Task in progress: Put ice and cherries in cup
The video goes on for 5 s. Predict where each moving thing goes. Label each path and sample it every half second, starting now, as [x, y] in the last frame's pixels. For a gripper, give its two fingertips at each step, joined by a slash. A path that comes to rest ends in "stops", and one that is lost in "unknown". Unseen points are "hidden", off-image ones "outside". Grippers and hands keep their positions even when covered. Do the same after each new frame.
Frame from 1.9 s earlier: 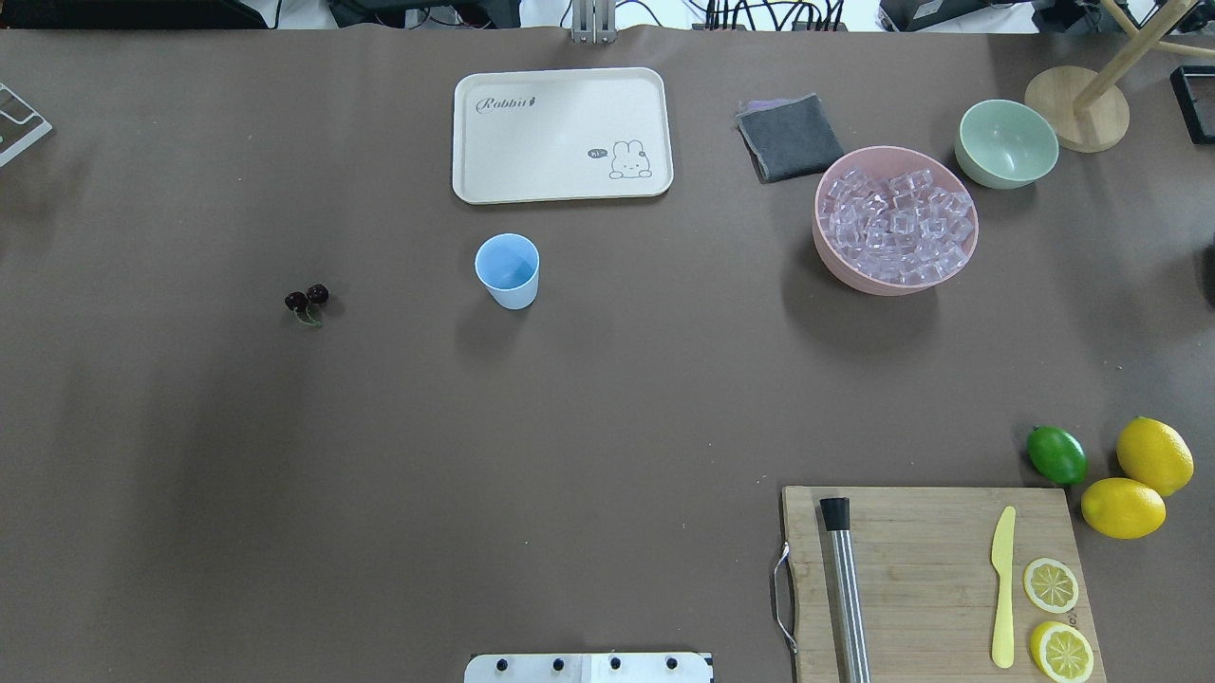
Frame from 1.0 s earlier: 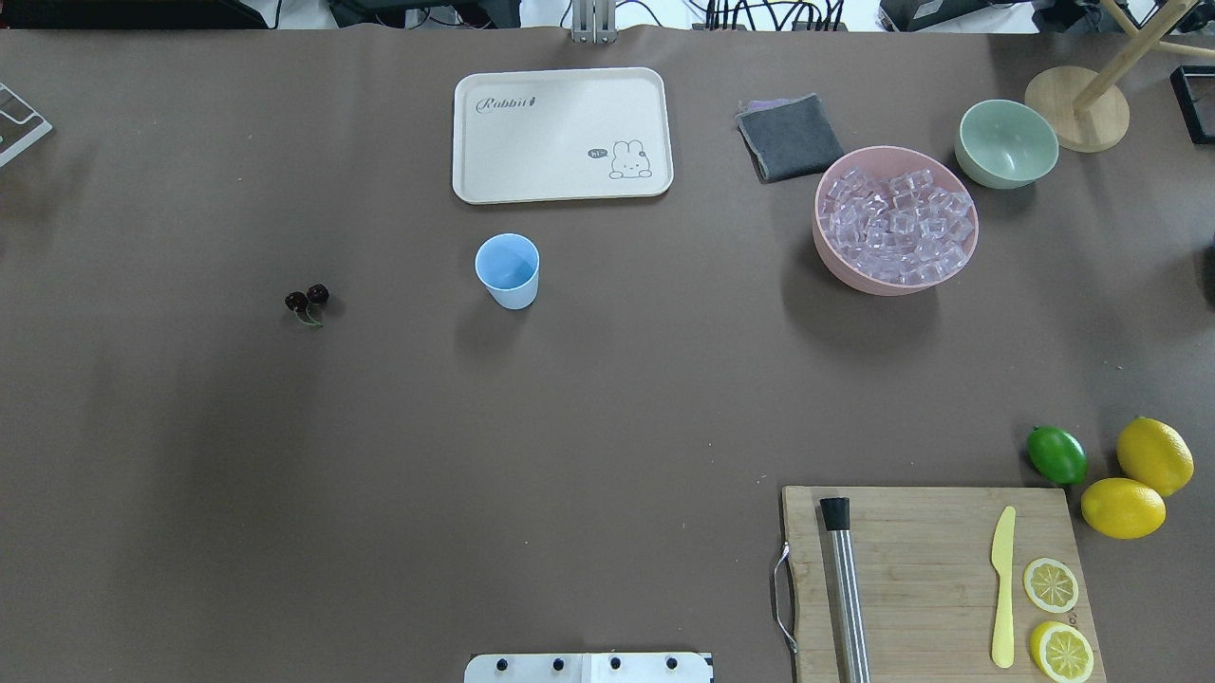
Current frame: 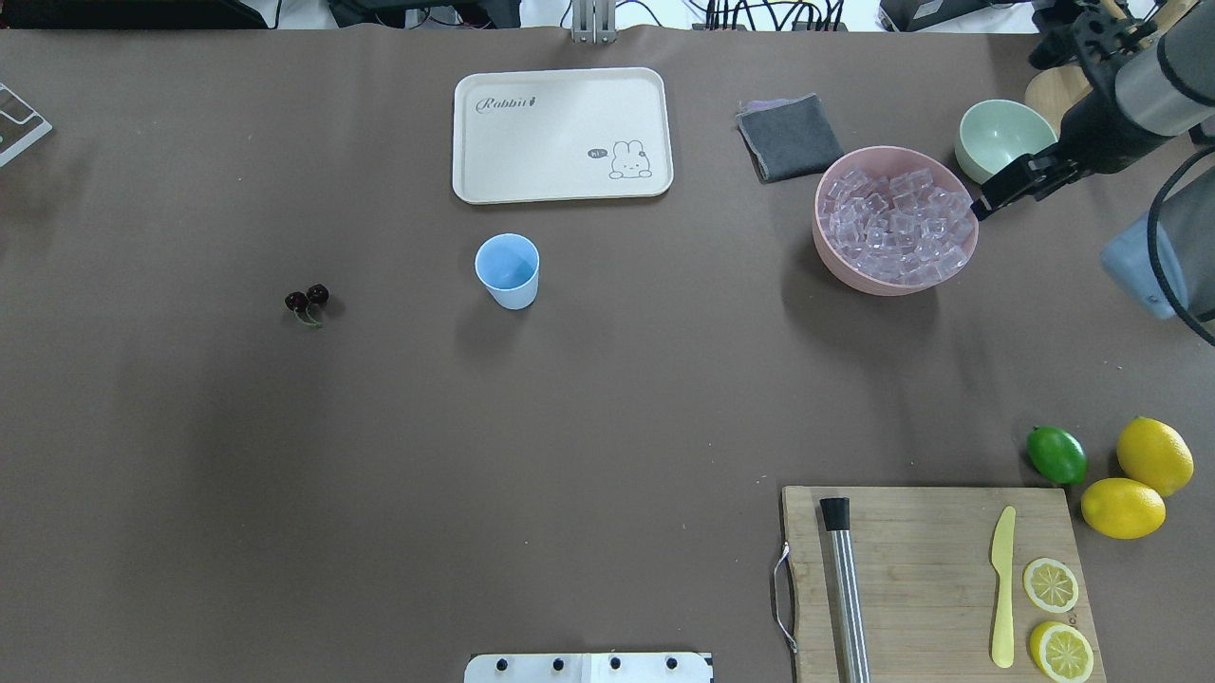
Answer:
pink bowl of ice: [896, 220] [898, 222] [901, 223] [891, 258] [914, 282] [938, 274] stops
clear ice cube: [866, 233] [868, 235] [870, 236] [861, 273] [882, 297] [904, 291] stops
clear ice cube: [860, 247] [862, 248] [865, 250] [855, 285] [878, 309] [902, 301] stops
clear ice cube: [879, 230] [881, 231] [884, 233] [874, 268] [897, 292] [921, 284] stops
right gripper: [972, 205]/[981, 218] [938, 232]/[947, 246] [903, 260]/[913, 274] [830, 292]/[841, 307] [810, 265]/[820, 282] [851, 245]/[860, 259] [871, 251]/[880, 263] [882, 265]/[892, 275] [890, 275]/[900, 283] [897, 282]/[908, 290] [903, 279]/[914, 287]

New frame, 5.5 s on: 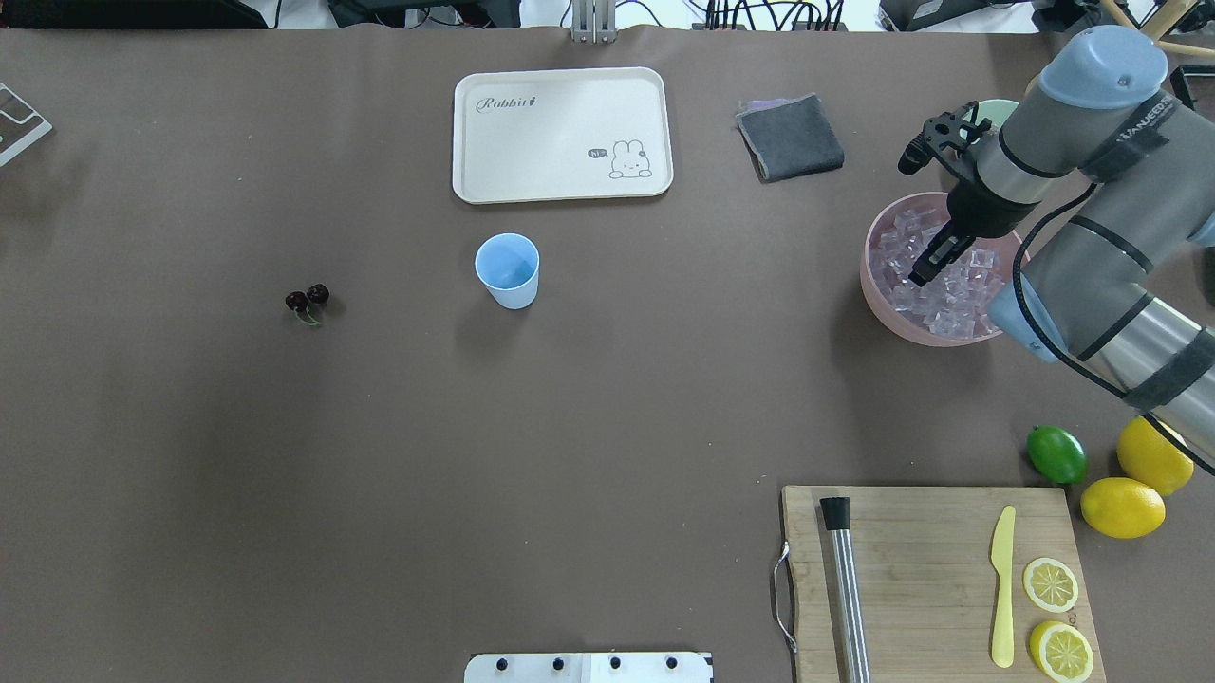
clear ice cube: [917, 281] [888, 265] [853, 251] [735, 260] [616, 268] [499, 277] [503, 267] [508, 260] [514, 277] stops
right gripper: [909, 275]/[921, 285] [876, 259]/[887, 270] [838, 245]/[849, 257] [719, 255]/[737, 263] [601, 264]/[624, 270] [484, 273]/[513, 277] [489, 263]/[517, 266] [493, 254]/[520, 256] [502, 249]/[534, 256] [581, 247]/[597, 265] [785, 266]/[796, 287]

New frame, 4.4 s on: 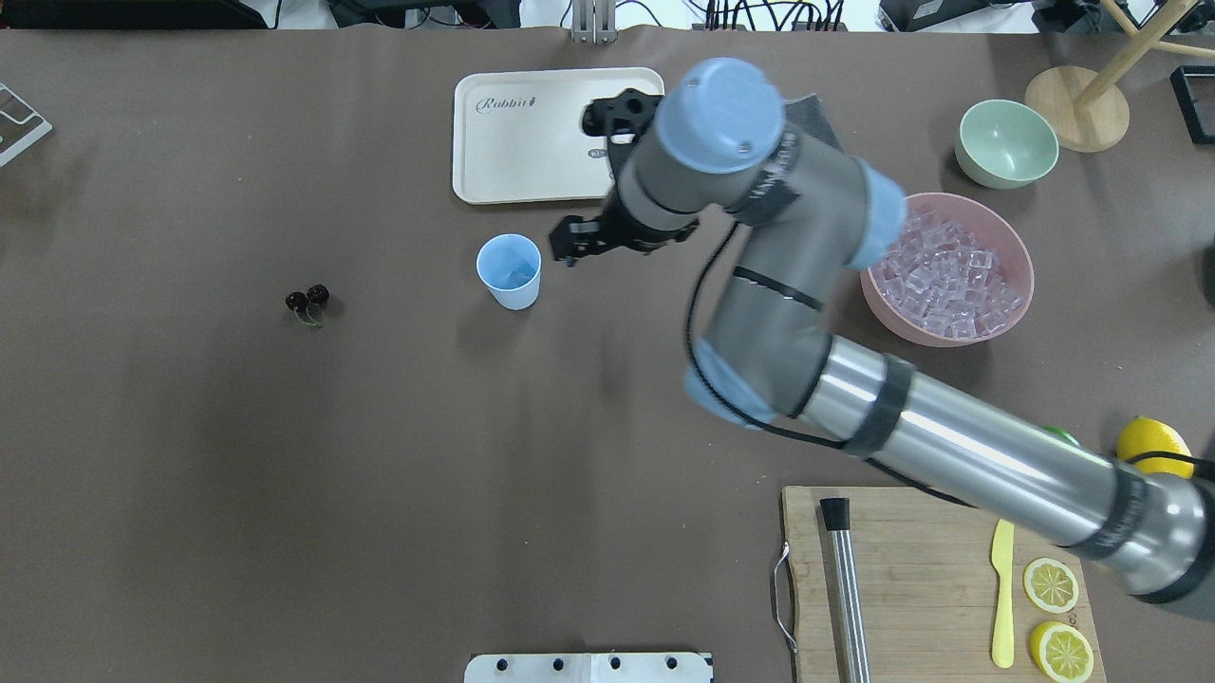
right gripper: [554, 245]/[571, 262] [759, 264]/[770, 284] [843, 288]/[854, 308] [878, 267]/[890, 285] [874, 252]/[884, 266] [867, 250]/[877, 263] [874, 255]/[885, 268] [889, 279]/[899, 292] [898, 280]/[908, 293] [900, 281]/[912, 293] [902, 270]/[913, 281]

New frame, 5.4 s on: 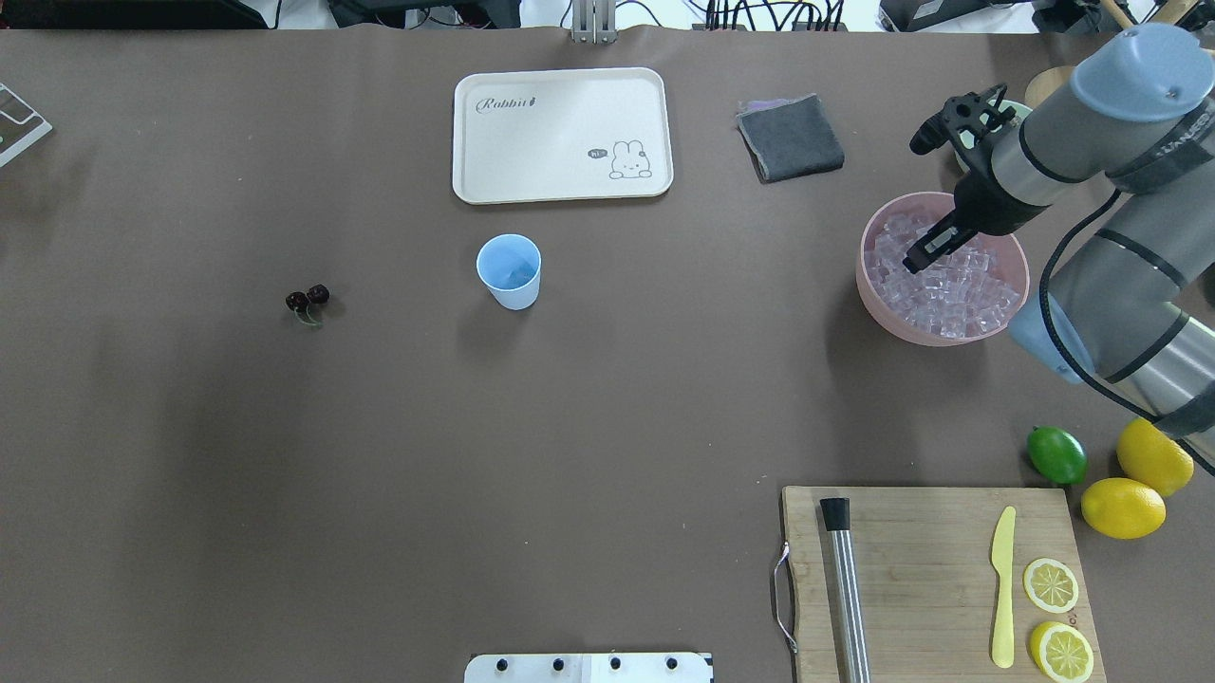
clear ice cube: [913, 268] [789, 254] [671, 249] [565, 249] [500, 244] [499, 245] [503, 281] stops
right gripper: [904, 262]/[915, 271] [777, 248]/[794, 256] [658, 243]/[680, 249] [552, 244]/[578, 246] [487, 240]/[513, 240] [484, 243]/[515, 241] [505, 234]/[546, 233] [666, 217]/[688, 229] [798, 233]/[811, 252] [875, 260]/[886, 278] [904, 264]/[915, 281]

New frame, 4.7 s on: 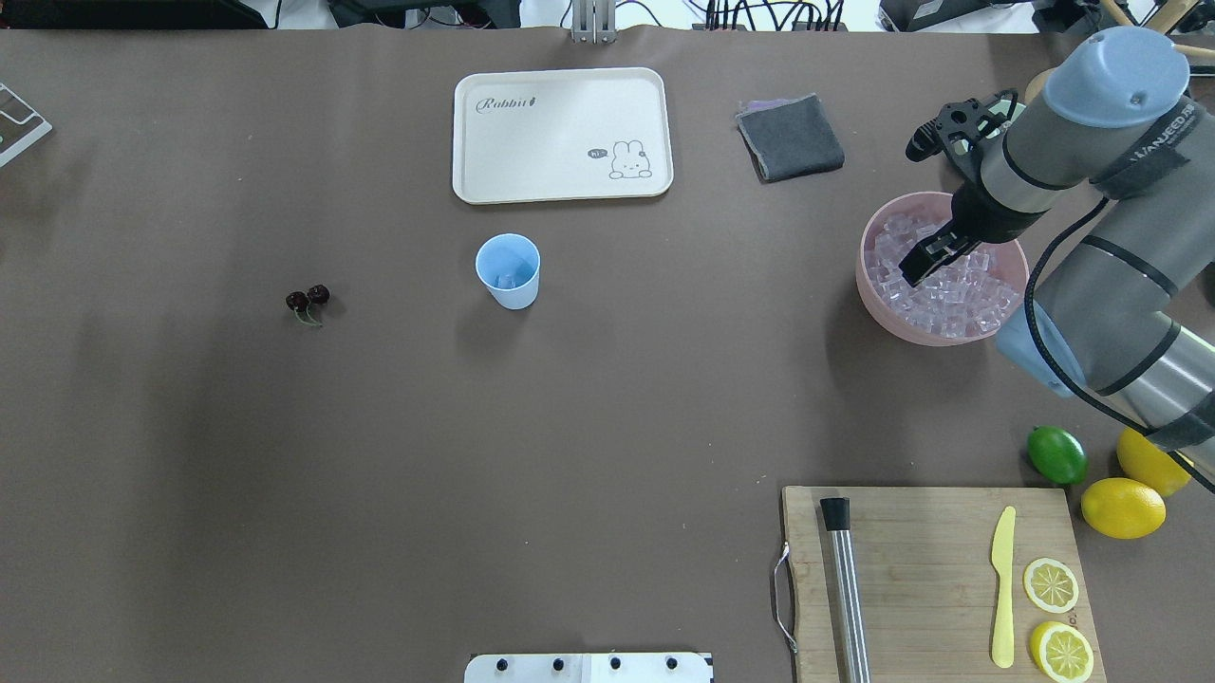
clear ice cube: [923, 279] [923, 279] [923, 279] [921, 280] [920, 278] [912, 266] [849, 250] [724, 229] [590, 223] [530, 234] [516, 239]
right gripper: [902, 268]/[913, 285] [905, 261]/[917, 278] [907, 257]/[919, 274] [904, 269]/[916, 285] [907, 268]/[919, 283] [901, 258]/[914, 272] [836, 244]/[853, 252] [709, 225]/[731, 223] [576, 220]/[601, 220] [515, 232]/[541, 232] [501, 237]/[529, 235]

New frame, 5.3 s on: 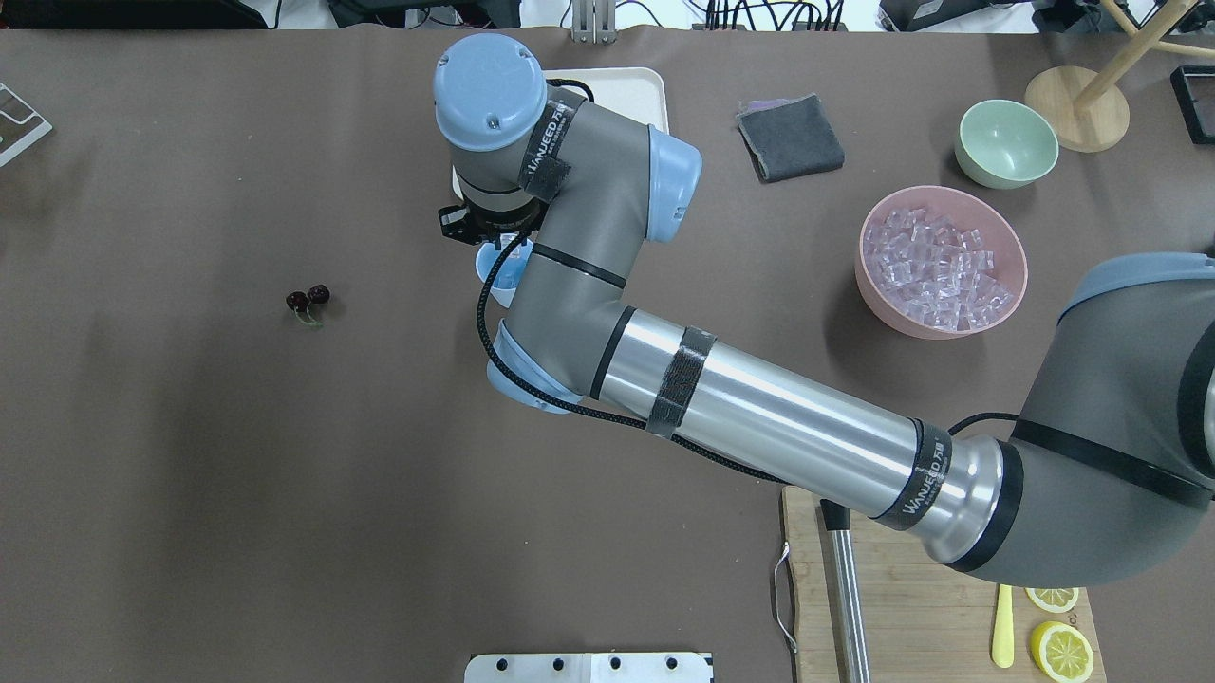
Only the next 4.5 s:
clear ice cube: [509, 241] [510, 257] [510, 274] stops
left gripper: outside outside outside [114, 161]/[118, 148] [254, 206]/[257, 190] [347, 241]/[350, 222] [347, 262]/[351, 243] [341, 296]/[346, 278] [345, 313]/[353, 292] [337, 305]/[345, 287]
right gripper: [494, 239]/[522, 237] [533, 220]/[557, 226] [572, 201]/[592, 215] [829, 199]/[839, 215] outside outside outside outside outside outside

